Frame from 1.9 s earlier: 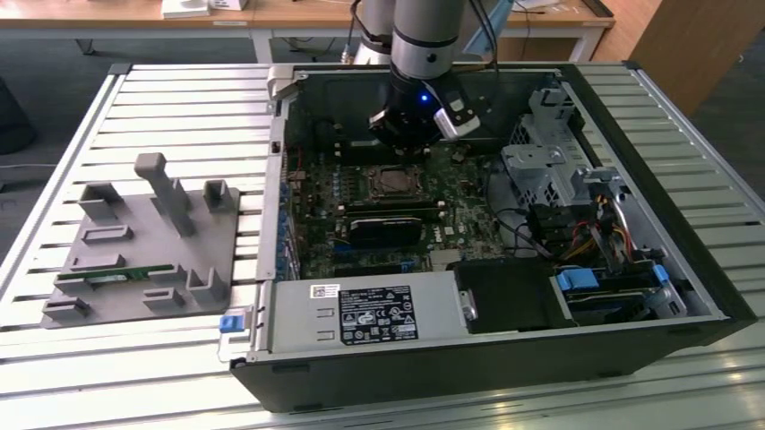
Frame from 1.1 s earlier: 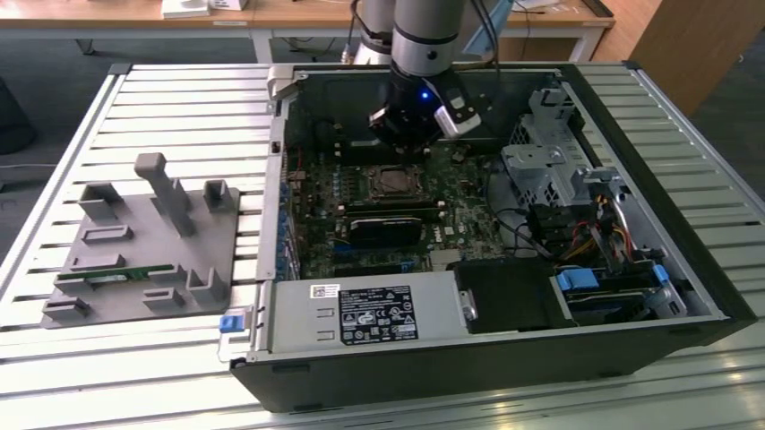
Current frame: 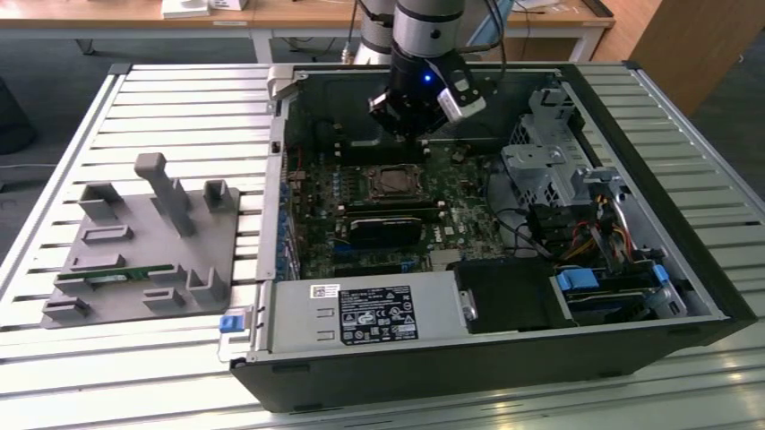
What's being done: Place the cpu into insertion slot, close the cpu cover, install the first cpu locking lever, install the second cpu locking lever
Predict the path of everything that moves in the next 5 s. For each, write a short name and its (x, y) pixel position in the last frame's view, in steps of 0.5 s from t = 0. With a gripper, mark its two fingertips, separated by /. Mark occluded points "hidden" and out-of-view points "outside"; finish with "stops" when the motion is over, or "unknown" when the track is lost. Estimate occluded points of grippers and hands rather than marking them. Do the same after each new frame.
metal cpu locking lever: (411, 183) (411, 183) (411, 183) (411, 184) (410, 185) (409, 186) (408, 188) (405, 189) (403, 191) stops
gripper: (406, 157)/(406, 157) (407, 160)/(407, 160) (408, 168)/(408, 168) (410, 175)/(409, 176) (410, 183)/(409, 183) (410, 189)/(409, 189) (405, 192)/(404, 193) (393, 194)/(393, 194) (389, 197)/(388, 197) (387, 200)/(386, 200) (382, 200)/(382, 200)

